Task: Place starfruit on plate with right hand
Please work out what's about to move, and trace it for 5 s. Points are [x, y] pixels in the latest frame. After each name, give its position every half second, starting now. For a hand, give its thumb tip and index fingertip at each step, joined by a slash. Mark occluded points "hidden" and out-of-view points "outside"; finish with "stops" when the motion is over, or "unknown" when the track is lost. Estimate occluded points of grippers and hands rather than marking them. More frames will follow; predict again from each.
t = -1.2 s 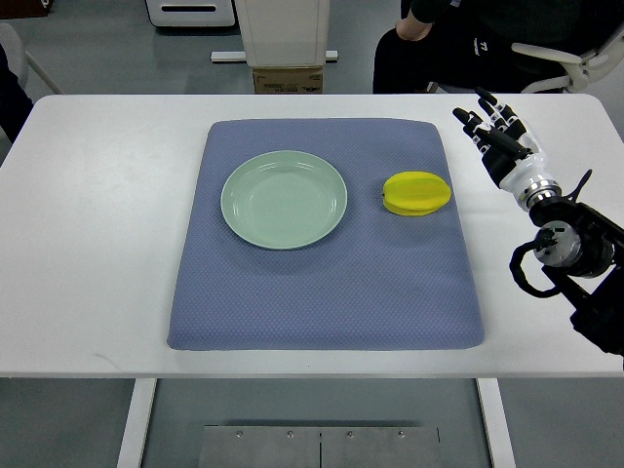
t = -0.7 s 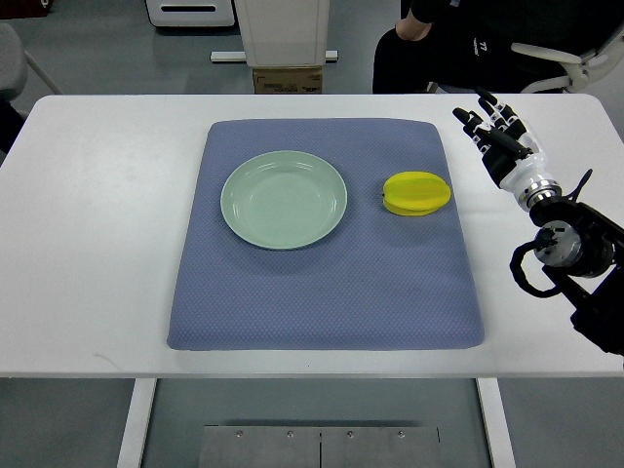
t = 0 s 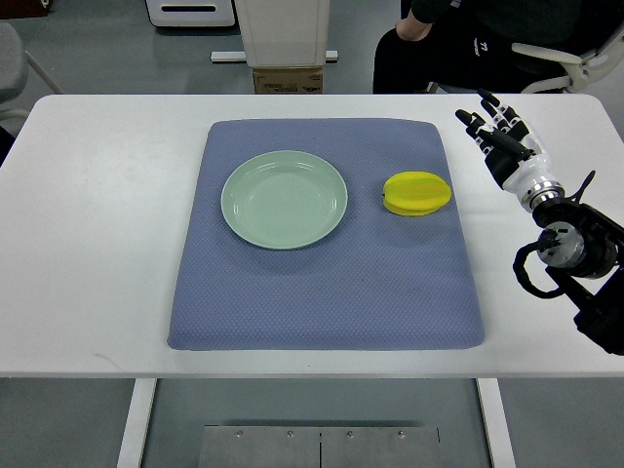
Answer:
yellow starfruit: [416, 193] [416, 193] [416, 193] [416, 193] [416, 193] [416, 193] [416, 193] [416, 193] [419, 194] [413, 182] [400, 161]
right robot hand: [480, 132]/[457, 112] [497, 132]/[476, 113] [510, 132]/[490, 114] [495, 138]/[489, 113] [444, 121]/[466, 81] [426, 167]/[430, 108] [420, 201]/[415, 144] [412, 215]/[405, 161] [408, 220]/[400, 172] [400, 208]/[397, 163] [386, 188]/[393, 140]

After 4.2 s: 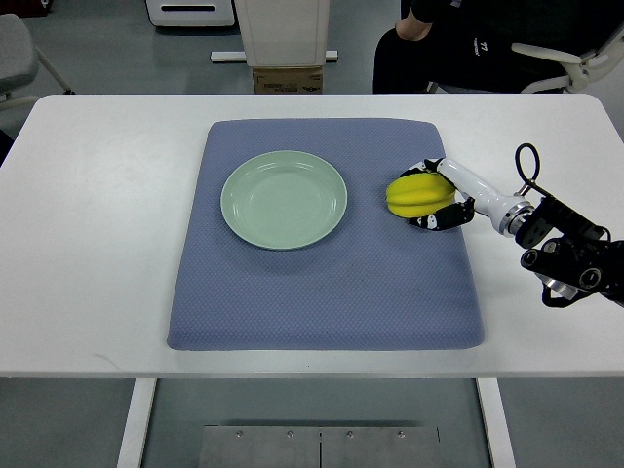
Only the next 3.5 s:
yellow starfruit: [420, 195] [408, 174] [396, 154] [381, 142] [357, 163] [333, 184] [314, 200] [314, 200]
right robot hand: [409, 220]/[400, 176] [395, 200]/[396, 154] [381, 180]/[392, 132] [366, 165]/[383, 114] [345, 164]/[357, 113] [324, 163]/[331, 112] [322, 156]/[328, 108] [385, 127]/[403, 93]

